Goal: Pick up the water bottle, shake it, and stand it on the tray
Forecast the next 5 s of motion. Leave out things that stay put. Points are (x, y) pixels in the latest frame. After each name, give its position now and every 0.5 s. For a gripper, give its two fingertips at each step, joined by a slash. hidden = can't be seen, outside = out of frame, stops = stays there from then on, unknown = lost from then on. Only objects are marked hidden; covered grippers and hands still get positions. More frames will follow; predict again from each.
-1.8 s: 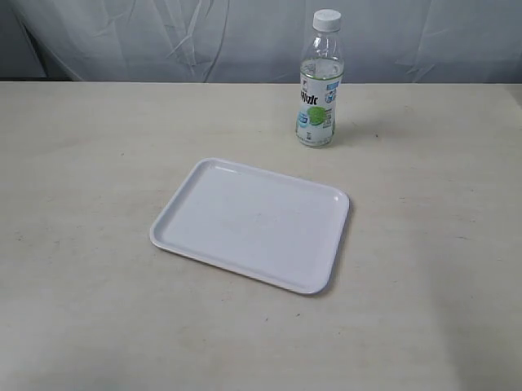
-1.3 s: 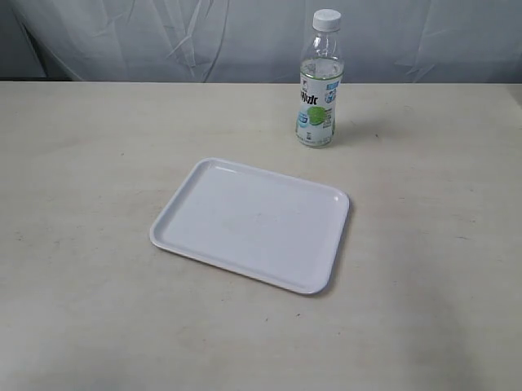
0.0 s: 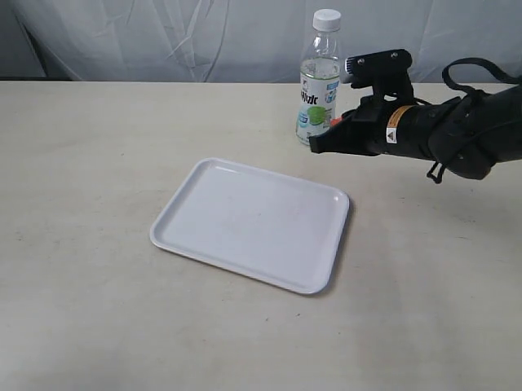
clear water bottle with white cap: (320, 81) (320, 81) (320, 81) (319, 80) (319, 79) (319, 79) (324, 78) (331, 77) (321, 90) (318, 119) (312, 110)
robot's right gripper: (334, 127)/(334, 127) (308, 132)/(362, 119) (298, 114)/(356, 100) (287, 94)/(342, 81) (291, 97)/(344, 89) (295, 91)/(348, 87) (293, 86)/(345, 81) (313, 96)/(346, 93) (289, 109)/(329, 101) (310, 117)/(355, 117) (265, 136)/(310, 115)

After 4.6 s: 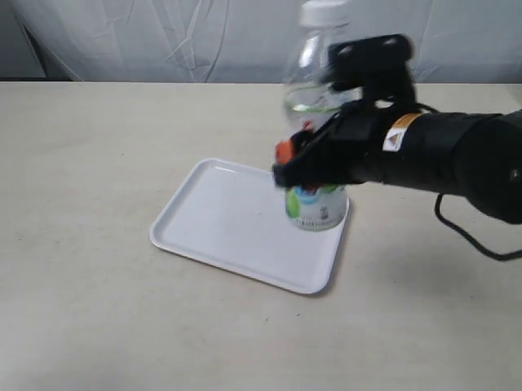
clear water bottle with white cap: (317, 124) (311, 107) (287, 37) (304, 74) (337, 70) (338, 60) (300, 84) (317, 79) (317, 74) (279, 80) (258, 89)
robot's right gripper: (283, 151)/(327, 135) (269, 163)/(309, 131) (242, 66)/(296, 44) (262, 97)/(315, 74) (269, 137)/(319, 111) (313, 69)/(364, 69) (263, 101)/(313, 83) (262, 155)/(310, 129) (269, 162)/(313, 134) (229, 153)/(265, 135) (228, 133)/(258, 103)

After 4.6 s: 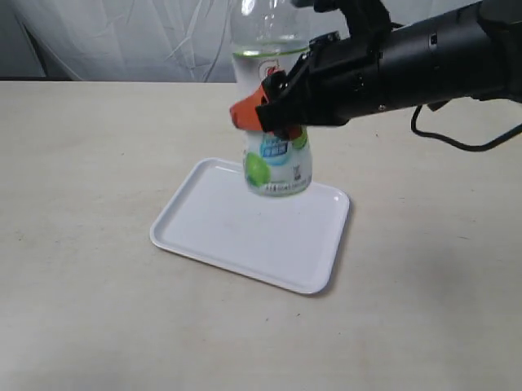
clear water bottle with white cap: (272, 81) (255, 91) (238, 100) (228, 114) (229, 136) (230, 154) (230, 156) stops
robot's right gripper: (236, 114)/(273, 95) (227, 146)/(257, 118) (205, 125)/(245, 97) (235, 130)/(280, 111) (214, 162)/(251, 139) (205, 182)/(238, 156) (205, 184)/(237, 159) (194, 182)/(244, 149) (239, 206)/(284, 179) (366, 169)/(368, 168) (441, 162)/(443, 160)

